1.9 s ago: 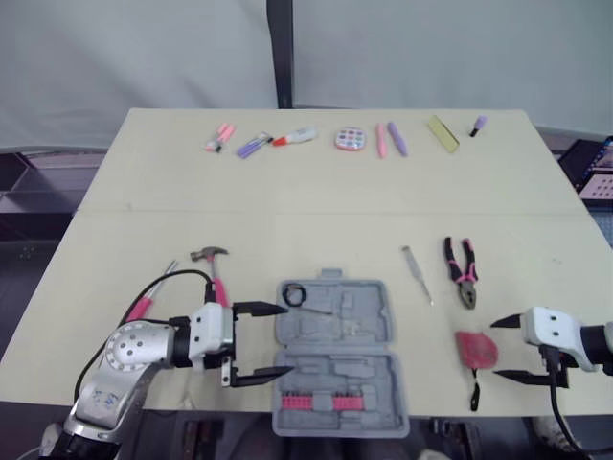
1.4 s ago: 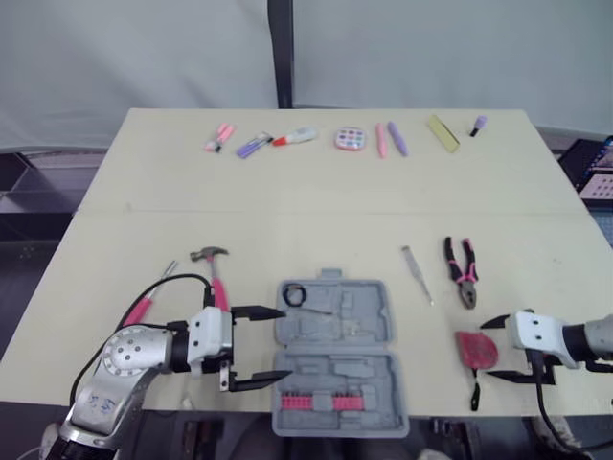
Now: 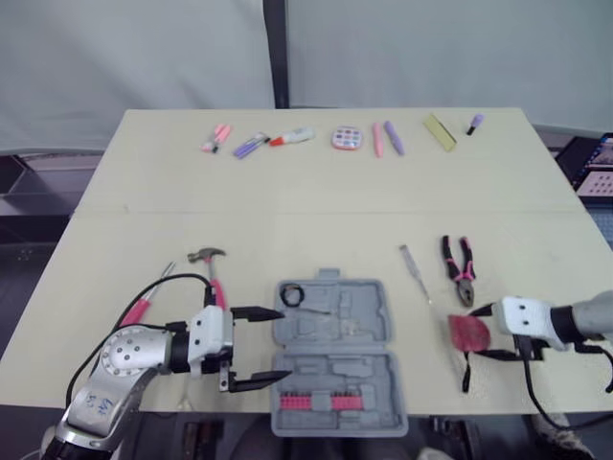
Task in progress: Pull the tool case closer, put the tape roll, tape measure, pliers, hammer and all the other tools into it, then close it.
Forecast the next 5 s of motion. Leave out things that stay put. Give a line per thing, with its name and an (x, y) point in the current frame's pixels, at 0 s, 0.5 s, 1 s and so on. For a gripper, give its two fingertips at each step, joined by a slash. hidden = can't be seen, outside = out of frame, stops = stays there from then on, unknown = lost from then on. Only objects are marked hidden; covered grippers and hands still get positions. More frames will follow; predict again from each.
pink tape measure: (469, 333) (423, 309) (377, 285) (371, 294) (367, 296) (363, 295) stops
left gripper: (285, 315)/(292, 373) (280, 310)/(288, 364) (275, 304)/(284, 356) stops
right gripper: (466, 316)/(471, 352) (421, 295)/(426, 325) (377, 274)/(381, 299) (370, 282)/(373, 307) (366, 284)/(369, 308) (364, 281)/(368, 305) (362, 278)/(367, 302) (362, 278)/(365, 298) (362, 278)/(362, 295) (362, 279)/(360, 295) (363, 285)/(360, 300)

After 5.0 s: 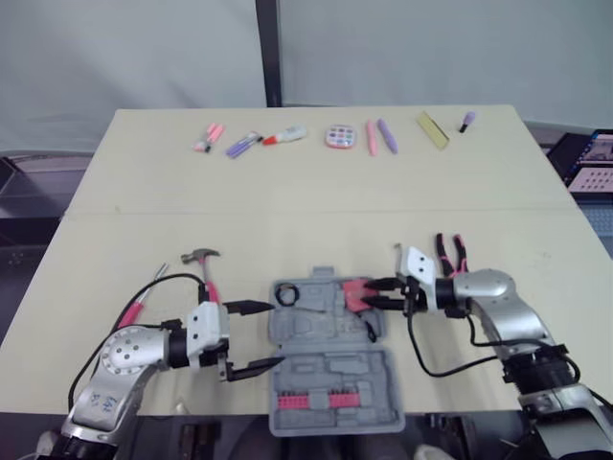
pink and black pliers: (454, 268) (454, 268) (454, 270) (452, 272) (454, 272) (458, 273) (463, 276) (465, 276) (461, 274) stops
left gripper: (275, 307)/(285, 358) (272, 304)/(282, 355) (272, 304)/(282, 355) (272, 301)/(284, 351) (261, 298)/(275, 344) (238, 310)/(256, 351) (226, 338)/(246, 380) (227, 338)/(248, 380) (270, 298)/(285, 347) (294, 287)/(306, 337) (297, 287)/(308, 337)
right gripper: (363, 285)/(360, 300) (358, 287)/(355, 301) (358, 288)/(355, 302) (356, 289)/(354, 304) (376, 292)/(373, 307) (415, 311)/(407, 333) (436, 348)/(420, 384) (441, 356)/(423, 395) (481, 317)/(446, 336) (481, 292)/(455, 300) (476, 287)/(456, 293)

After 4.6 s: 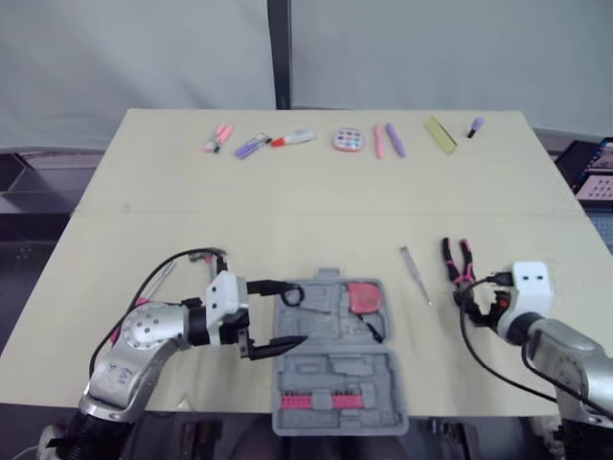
pink tape measure: (364, 298) (364, 298) (364, 298) (364, 297) (363, 296) (363, 296) (361, 296) (360, 296) (358, 295) (351, 294) (347, 293)
pink and black pliers: (460, 274) (459, 273) (458, 273) (455, 267) (447, 255) (365, 265) (350, 285) (334, 304) (319, 323) (312, 325) (306, 324)
grey tool case: (338, 355) (338, 355) (338, 355) (338, 354) (337, 354) (337, 354) (336, 354) (335, 354) (333, 354) (328, 356) (324, 356)
black tape roll: (293, 294) (293, 294) (293, 294) (292, 294) (290, 294) (290, 294) (289, 294) (287, 294) (285, 294) (277, 296) (273, 297)
left gripper: (298, 287)/(308, 336) (297, 288)/(308, 337) (296, 289)/(308, 339) (288, 288)/(300, 338) (268, 286)/(280, 333) (247, 287)/(259, 333) (240, 297)/(253, 344) (234, 307)/(247, 354) (227, 317)/(241, 364) (238, 317)/(251, 367) (245, 314)/(259, 364)
right gripper: (479, 288)/(456, 295) (475, 287)/(456, 293) (472, 286)/(456, 290) (469, 280)/(457, 285) (468, 267)/(461, 277) (394, 266)/(390, 282) (377, 283)/(374, 298) (360, 299)/(357, 314) (343, 315)/(341, 330) (334, 316)/(332, 331) (329, 315)/(327, 330)

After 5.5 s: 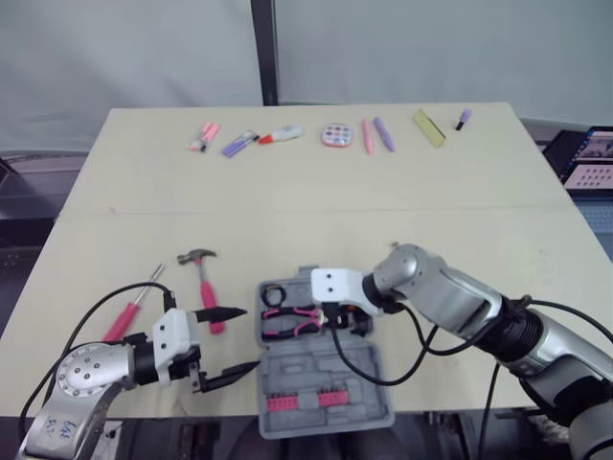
left gripper: (248, 311)/(262, 361) (248, 311)/(262, 361) (249, 308)/(264, 357) (255, 306)/(268, 355) (265, 310)/(277, 358) (267, 310)/(279, 358) (268, 310)/(280, 358) (269, 308)/(282, 357) (271, 308)/(284, 356) (271, 304)/(286, 351) (266, 297)/(284, 339)
right gripper: (327, 312)/(325, 328) (324, 308)/(324, 339) (303, 298)/(304, 315) (304, 309)/(306, 317) (304, 320)/(306, 325) (305, 322)/(307, 328) (306, 324)/(307, 330) (306, 327)/(308, 332) (307, 329)/(309, 335) (308, 328)/(310, 333) (341, 317)/(342, 321)

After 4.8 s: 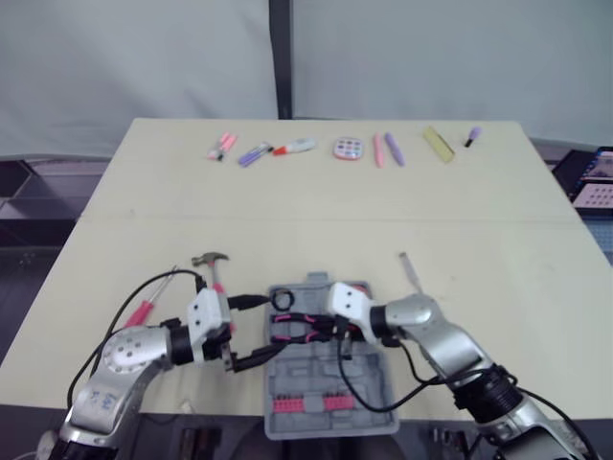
black tape roll: (283, 299) (283, 291) (285, 290) stops
left gripper: (271, 299)/(287, 343) (259, 294)/(279, 333) (225, 323)/(256, 349) (232, 332)/(253, 350) (239, 341)/(251, 351) (246, 350)/(248, 353) (269, 330)/(271, 333) (271, 334)/(272, 338) (266, 335)/(268, 339) (276, 339)/(277, 342) (279, 336)/(280, 339)
right gripper: (309, 324)/(311, 329) (388, 307)/(388, 310) (425, 356)/(420, 361) (430, 355)/(426, 360) (434, 354)/(432, 359) (439, 354)/(438, 357) (419, 348)/(418, 351) (409, 339)/(408, 342) (406, 338)/(405, 341) (397, 334)/(397, 337) (378, 336)/(377, 339)

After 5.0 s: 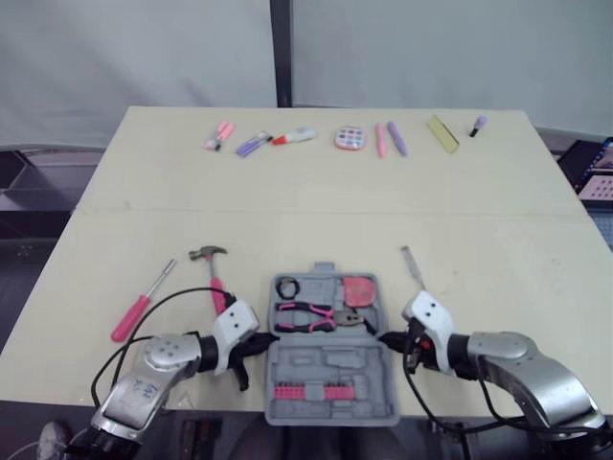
pink tape measure: (359, 291) (362, 287) (364, 283) (362, 278) (360, 275) (360, 273) stops
pink and black pliers: (318, 317) (320, 311) (322, 305) (321, 300) (319, 297) (319, 295) (319, 293) stops
grey tool case: (329, 346) (330, 339) (331, 333) (330, 326) (328, 323) (328, 321) (328, 319) stops
black tape roll: (287, 287) (291, 281) (294, 275) (293, 271) (291, 269) (290, 267) (291, 265) stops
left gripper: (279, 336)/(280, 339) (281, 329)/(282, 331) (283, 321)/(284, 324) (282, 315)/(283, 318) (281, 313)/(282, 316) (281, 311)/(282, 314) (281, 308)/(282, 311) stops
right gripper: (378, 336)/(377, 339) (379, 332)/(378, 334) (379, 327)/(378, 330) (376, 321)/(376, 324) (374, 317)/(374, 320) (373, 314)/(373, 317) (373, 312)/(373, 315) stops

